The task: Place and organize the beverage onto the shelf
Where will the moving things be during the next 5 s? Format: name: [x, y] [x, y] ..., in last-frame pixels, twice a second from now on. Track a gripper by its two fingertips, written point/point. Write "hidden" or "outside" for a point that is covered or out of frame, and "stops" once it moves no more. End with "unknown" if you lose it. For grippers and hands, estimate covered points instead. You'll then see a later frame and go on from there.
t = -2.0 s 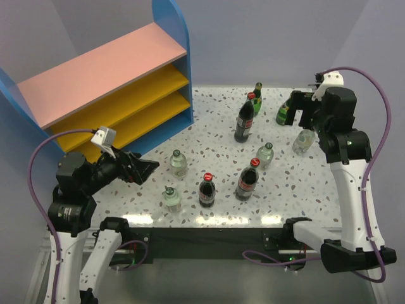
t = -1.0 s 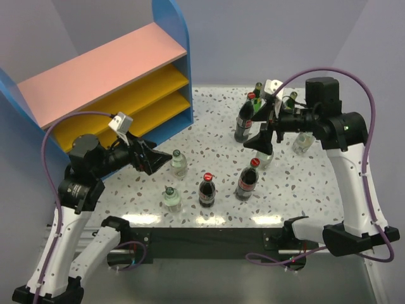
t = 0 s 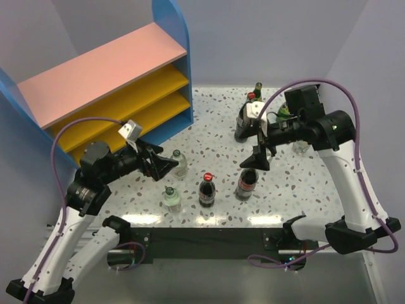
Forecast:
cola bottle with red cap: [207, 191] [207, 191] [207, 191] [207, 191] [207, 191] [207, 191] [207, 191] [210, 185] [215, 169] [219, 162] [221, 150]
robot's left gripper: [163, 149]/[178, 161] [158, 151]/[174, 165] [155, 153]/[170, 166] [154, 155]/[170, 168] [153, 155]/[169, 168] [154, 156]/[170, 169] [154, 156]/[170, 169] [157, 154]/[172, 168] [165, 148]/[179, 161] [177, 143]/[191, 158] [203, 142]/[217, 160]
robot's right gripper: [240, 165]/[239, 137] [225, 195]/[214, 169] [213, 191]/[205, 165] [210, 191]/[204, 171] [208, 187]/[204, 175] [207, 185]/[205, 177] [207, 185]/[205, 177] [209, 176]/[208, 168] [216, 158]/[216, 150] [219, 148]/[221, 141] [220, 134]/[224, 128]

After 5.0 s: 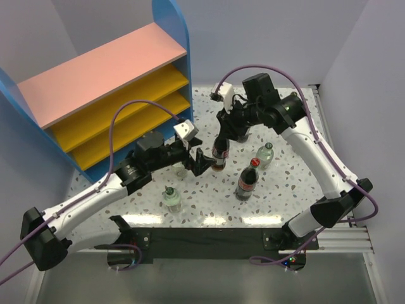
cola bottle with red cap: [221, 149] [221, 151] [219, 151] [219, 150] [218, 149] [215, 147] [205, 143] [187, 90] [170, 45] [152, 27] [145, 26]
robot's left gripper: [202, 142]/[216, 160] [211, 137]/[227, 154] [213, 136]/[230, 153] [214, 138]/[230, 153] [219, 138]/[231, 150] [216, 137]/[227, 148] [204, 135]/[217, 146] [185, 82]/[205, 91] [153, 26]/[178, 30] [132, 16]/[156, 18] [131, 17]/[153, 18]
robot's right gripper: [220, 135]/[224, 129] [221, 132]/[225, 127] [221, 130]/[226, 125] [222, 128]/[226, 124] [222, 127]/[226, 123] [217, 128]/[226, 113] [230, 123]/[240, 97] [241, 123]/[254, 102] [241, 123]/[254, 104] [239, 126]/[251, 107] [238, 126]/[250, 108]

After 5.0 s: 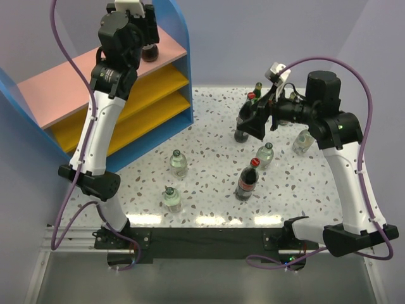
cola bottle with red cap: [145, 26] [148, 25] [151, 24] [154, 24] [155, 25] [155, 25] [155, 25] [155, 25] [155, 25] [154, 23] [149, 18]
robot's left gripper: [132, 17]/[153, 18] [136, 16]/[157, 17] [140, 14]/[160, 15] [144, 14]/[164, 16] [145, 14]/[166, 16] [145, 13]/[171, 16] [143, 14]/[171, 18] [140, 17]/[169, 22] [145, 28]/[169, 32] [144, 27]/[162, 30] [138, 20]/[156, 22]

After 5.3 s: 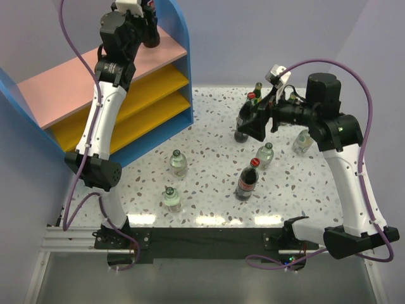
robot's left gripper: [138, 16]/[156, 18] [133, 17]/[159, 19] [116, 17]/[146, 20] [106, 62]/[137, 68] [128, 117]/[150, 125] [138, 148]/[158, 154] [129, 164]/[149, 167] [125, 167]/[146, 168] [124, 167]/[146, 168] [125, 167]/[146, 168] [129, 165]/[149, 168]
robot's right gripper: [239, 127]/[251, 109] [239, 127]/[252, 109] [242, 131]/[255, 111] [248, 156]/[253, 131] [247, 176]/[249, 149] [227, 174]/[226, 148] [183, 168]/[191, 146] [172, 164]/[183, 147] [172, 161]/[178, 151] [173, 158]/[176, 152] [175, 158]/[178, 153]

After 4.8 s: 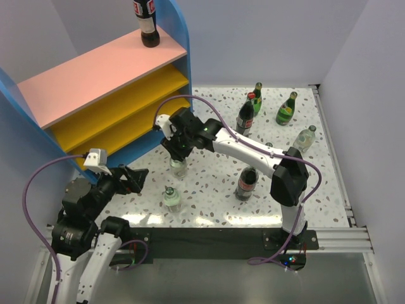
clear glass bottle with green cap: [178, 165] [187, 160] [206, 142] [211, 145] [211, 147] [211, 149] [209, 148] [208, 146] [200, 126] [191, 106] [174, 76]
robot's left gripper: [126, 167]/[147, 169] [142, 157]/[160, 162] [166, 149]/[181, 156] [192, 147]/[207, 160] [203, 142]/[219, 155] [204, 141]/[220, 155] [207, 143]/[220, 154] [205, 142]/[217, 153] [197, 145]/[211, 156] [188, 124]/[204, 135] [165, 54]/[189, 63]
robot's right gripper: [173, 158]/[177, 152] [184, 153]/[187, 148] [203, 134]/[206, 129] [210, 134]/[214, 130] [210, 137]/[213, 133] [211, 136]/[215, 132] [210, 136]/[214, 133] [208, 136]/[213, 130] [214, 133]/[219, 122] [232, 123]/[239, 111] [234, 123]/[241, 113]

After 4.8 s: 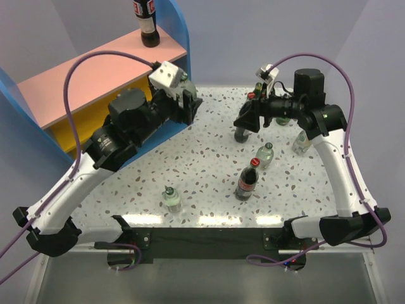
clear glass bottle with green cap: [185, 92] [160, 58] [137, 40] [122, 36] [115, 35] stops
robot's left gripper: [181, 87]/[201, 99] [148, 37]/[172, 42] [126, 33]/[149, 34] [106, 28]/[129, 27] [103, 30]/[125, 29] [104, 31]/[126, 29] [95, 19]/[124, 16] [73, 16]/[108, 14] [83, 89]/[116, 94] [97, 145]/[124, 147] [92, 160]/[119, 160]
robot's right gripper: [234, 123]/[241, 113] [234, 123]/[241, 113] [234, 124]/[242, 114] [234, 125]/[241, 115] [234, 125]/[241, 115] [234, 124]/[241, 115] [234, 124]/[241, 115] [235, 133]/[241, 117] [207, 180]/[199, 157] [180, 203]/[170, 181] [174, 205]/[167, 185]

